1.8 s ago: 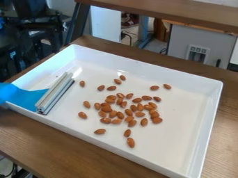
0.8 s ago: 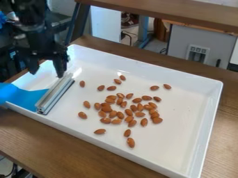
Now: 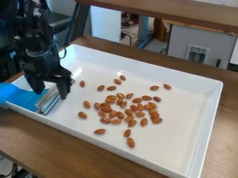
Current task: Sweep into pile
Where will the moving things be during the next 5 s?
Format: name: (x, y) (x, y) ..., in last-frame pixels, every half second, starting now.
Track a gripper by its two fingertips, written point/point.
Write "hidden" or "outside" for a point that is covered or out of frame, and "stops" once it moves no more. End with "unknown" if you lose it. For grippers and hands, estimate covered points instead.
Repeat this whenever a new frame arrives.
silver aluminum bar: (55, 93) (56, 95) (68, 101) (88, 107) (115, 108) (147, 101) (180, 95) (186, 77) (145, 87) (117, 105) (115, 120)
brown almonds: (125, 108) (125, 108) (126, 108) (128, 108) (137, 109) (152, 109) (166, 109) (172, 108) stops
black robot gripper: (39, 94)/(64, 100) (44, 101)/(60, 106) (58, 110)/(72, 114) (79, 117)/(94, 120) (106, 117)/(123, 119) (139, 112)/(156, 111) (173, 106)/(190, 102) (179, 88)/(196, 83) (141, 99)/(157, 93) (119, 119)/(132, 111) (117, 135)/(130, 126)

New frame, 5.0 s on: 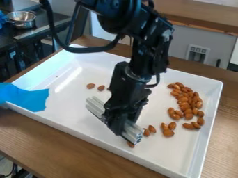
silver aluminum bar: (115, 120) (115, 122) (136, 113) (156, 104) (169, 98) (147, 64) (108, 64) (78, 75) (76, 77) (79, 78) (88, 79)
brown almonds: (172, 108) (173, 108) (176, 106) (178, 104) (181, 102) stops
black robot gripper: (117, 135)/(130, 126) (117, 137)/(130, 128) (138, 126)/(150, 117) (158, 116)/(170, 106) (171, 109)/(183, 100) (143, 75)/(158, 69) (101, 73)/(117, 72) (70, 82)/(85, 85) (66, 83)/(79, 89) (69, 84)/(81, 90) (77, 84)/(89, 91)

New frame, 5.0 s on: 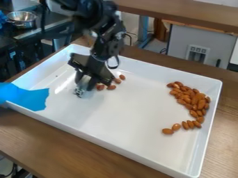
silver aluminum bar: (88, 79) (114, 86) (146, 95) (173, 103) (171, 109) (162, 117) (153, 124) (156, 110) (159, 97) (121, 97) (83, 97)
brown almonds: (183, 101) (185, 102) (188, 103) (192, 104) (192, 104) (192, 104) (192, 104) (192, 103) stops
black robot gripper: (77, 84)/(89, 91) (103, 91)/(116, 98) (135, 100)/(149, 108) (161, 108)/(177, 115) (162, 117)/(177, 120) (157, 127)/(171, 125) (151, 137)/(166, 130) (154, 123)/(169, 115) (157, 108)/(171, 101) (116, 107)/(132, 103) (76, 106)/(92, 106)

